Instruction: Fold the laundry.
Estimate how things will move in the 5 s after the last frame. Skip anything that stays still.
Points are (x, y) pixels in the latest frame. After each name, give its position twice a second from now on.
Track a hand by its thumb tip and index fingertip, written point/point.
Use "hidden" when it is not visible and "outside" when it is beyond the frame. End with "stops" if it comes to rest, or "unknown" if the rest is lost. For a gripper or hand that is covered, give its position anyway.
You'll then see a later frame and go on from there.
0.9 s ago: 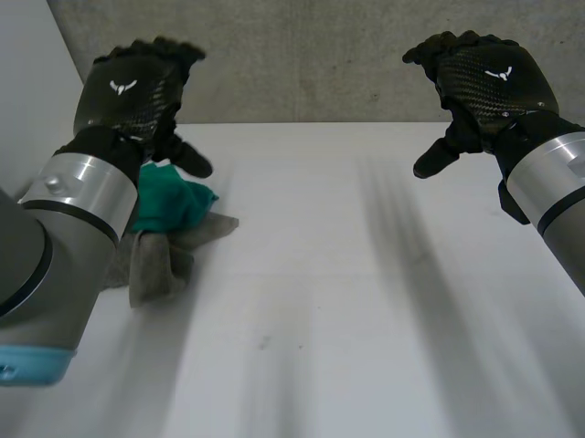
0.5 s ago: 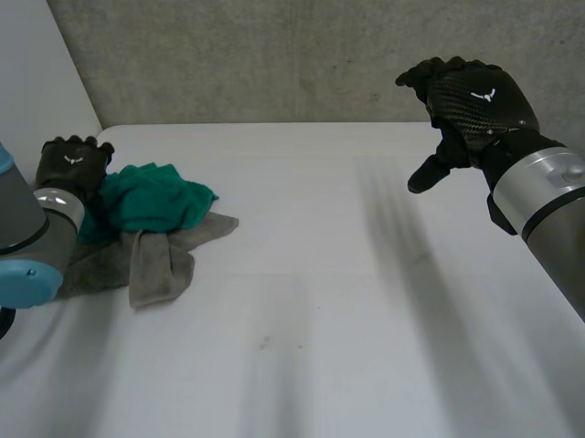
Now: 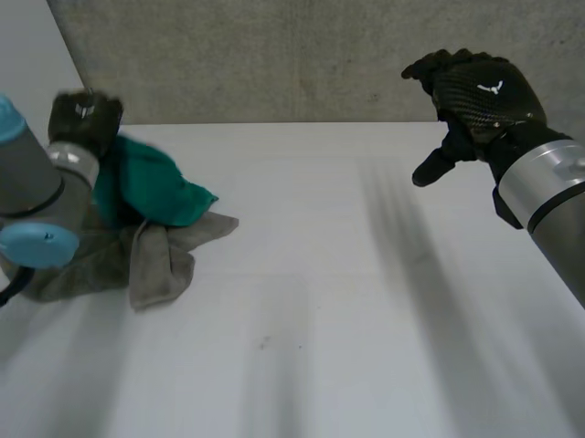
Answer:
green towel: (144, 183) (315, 294) (320, 296) (324, 299) (338, 283) (304, 240) (306, 205) (325, 189) (343, 259) stops
left robot hand: (111, 149)/(116, 130) (321, 274)/(355, 168) (284, 268)/(315, 189) (248, 263)/(276, 211) (246, 171)/(260, 142) (228, 111)/(234, 88) (211, 65)/(216, 42) (205, 94)/(209, 73) (205, 276)/(212, 251) (232, 266)/(263, 183) (233, 280)/(260, 246)
right robot hand: (416, 181)/(403, 75) (465, 146)/(462, 34) (429, 223)/(418, 132) (393, 299)/(375, 231) (389, 197)/(380, 174) (411, 266)/(385, 211) (436, 186)/(420, 149) (457, 141)/(449, 125) (444, 301)/(423, 278) (442, 307)/(420, 280) (442, 307)/(420, 281)

